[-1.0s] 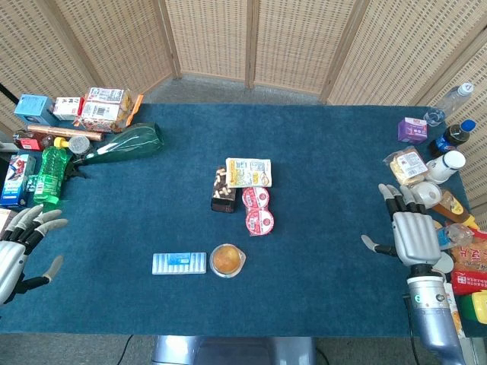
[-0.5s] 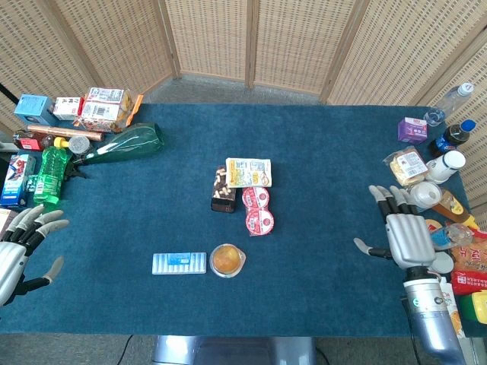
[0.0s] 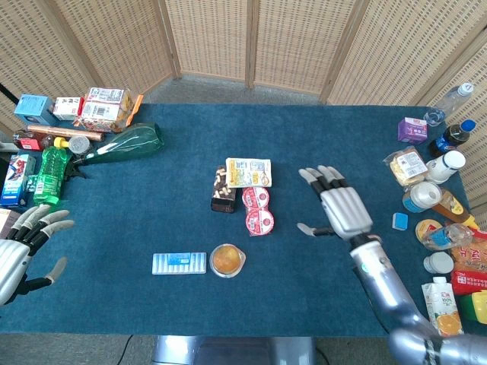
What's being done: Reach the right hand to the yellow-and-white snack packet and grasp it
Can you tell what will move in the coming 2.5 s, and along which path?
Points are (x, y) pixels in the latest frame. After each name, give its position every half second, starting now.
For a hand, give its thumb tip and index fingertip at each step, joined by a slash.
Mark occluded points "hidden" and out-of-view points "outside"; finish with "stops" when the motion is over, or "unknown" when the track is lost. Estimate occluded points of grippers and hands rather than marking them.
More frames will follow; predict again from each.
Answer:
yellow-and-white snack packet: (249, 173) (249, 173) (249, 173) (247, 175) (262, 170) (288, 160)
pink yogurt three-pack: (256, 198) (256, 198) (256, 198) (255, 202) (263, 207) (267, 214)
right robot hand: (298, 224)/(300, 170) (258, 201)/(256, 150) (250, 193)/(247, 149) (255, 187)/(250, 157) (269, 188)/(269, 154) (289, 182)/(298, 147)

